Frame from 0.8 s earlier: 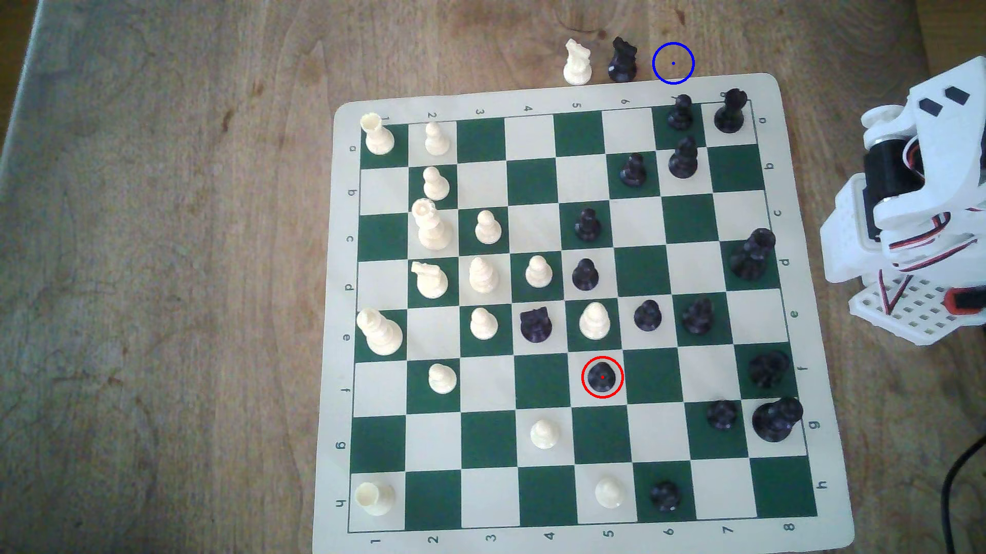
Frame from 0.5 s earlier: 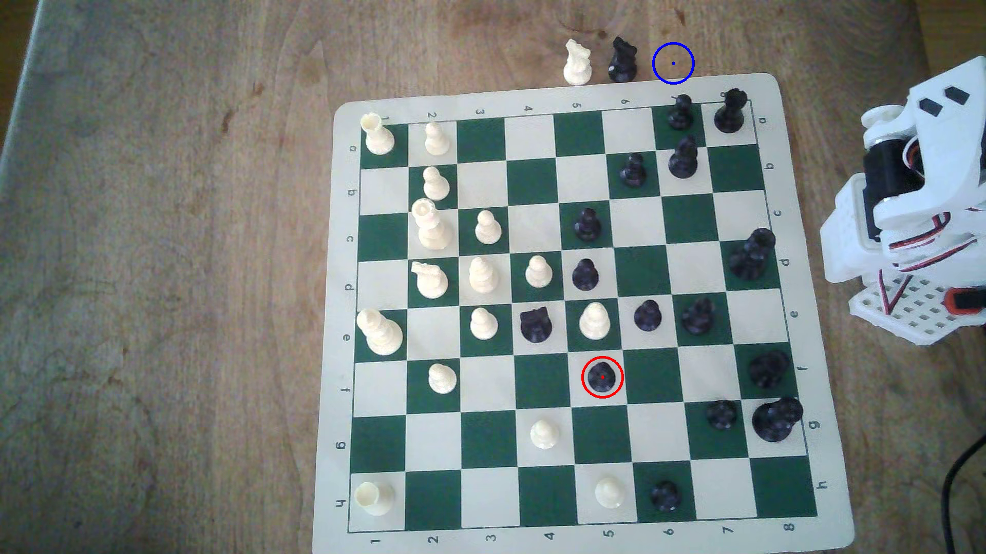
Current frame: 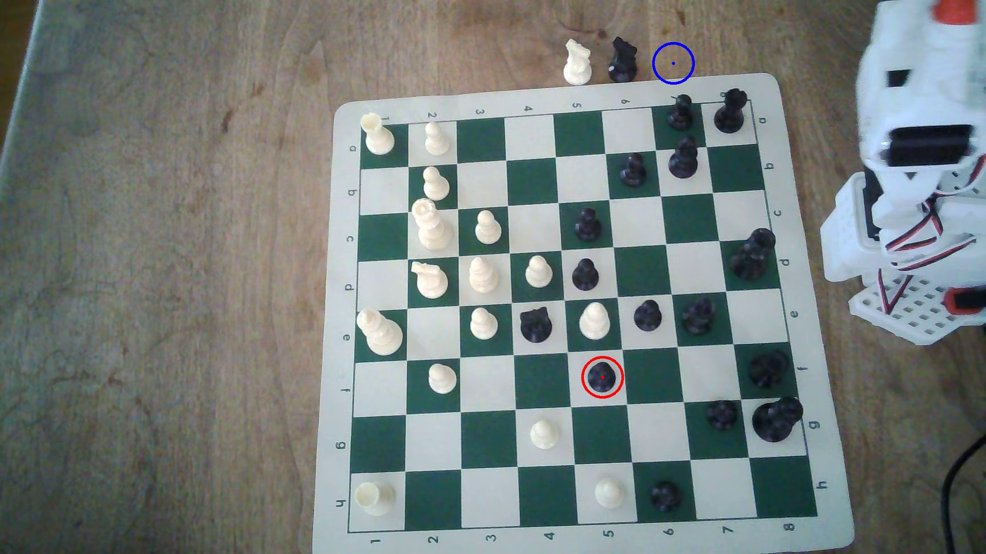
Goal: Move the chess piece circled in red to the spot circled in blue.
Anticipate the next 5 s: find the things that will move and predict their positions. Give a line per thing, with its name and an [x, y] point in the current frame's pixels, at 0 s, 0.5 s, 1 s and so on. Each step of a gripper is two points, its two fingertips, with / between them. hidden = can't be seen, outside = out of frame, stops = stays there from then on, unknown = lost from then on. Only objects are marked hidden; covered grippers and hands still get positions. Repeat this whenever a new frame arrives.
black pawn: [601, 376] [601, 376] [601, 376] [601, 376] [601, 376] [601, 376] [600, 378] [599, 379] [587, 368] [584, 253] [640, 99]
gripper: outside [596, 131]/[596, 131] [604, 267]/[604, 267] [624, 342]/[634, 362] [625, 357]/[635, 376] [610, 359]/[619, 379] [597, 378]/[606, 393] [595, 379]/[604, 396] [594, 379]/[598, 388] [573, 250]/[574, 260] [649, 65]/[644, 73]

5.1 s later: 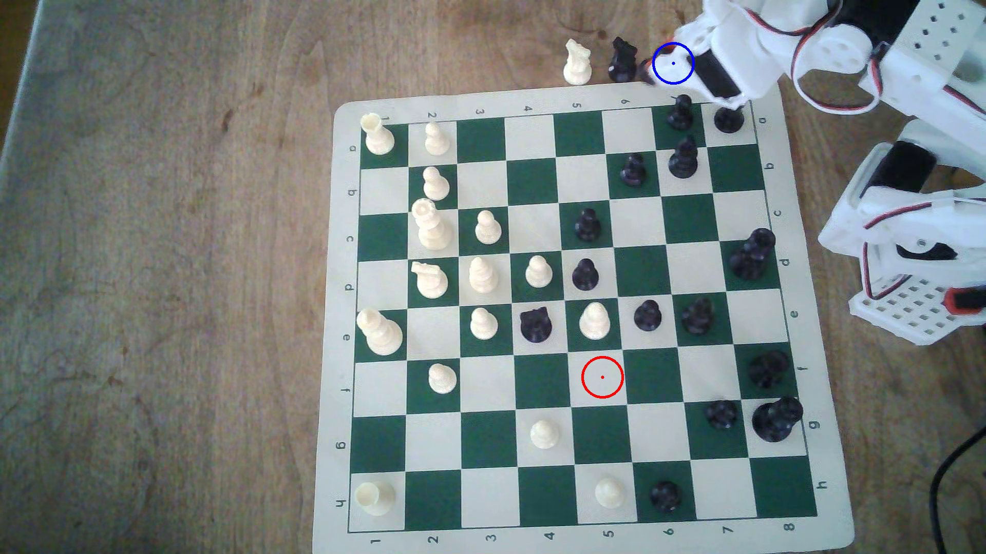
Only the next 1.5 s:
black pawn: [653, 69] [687, 49] [681, 59] hidden
gripper: [660, 55]/[655, 62] [693, 25]/[687, 32] [675, 32]/[670, 38] [669, 47]/[663, 53]

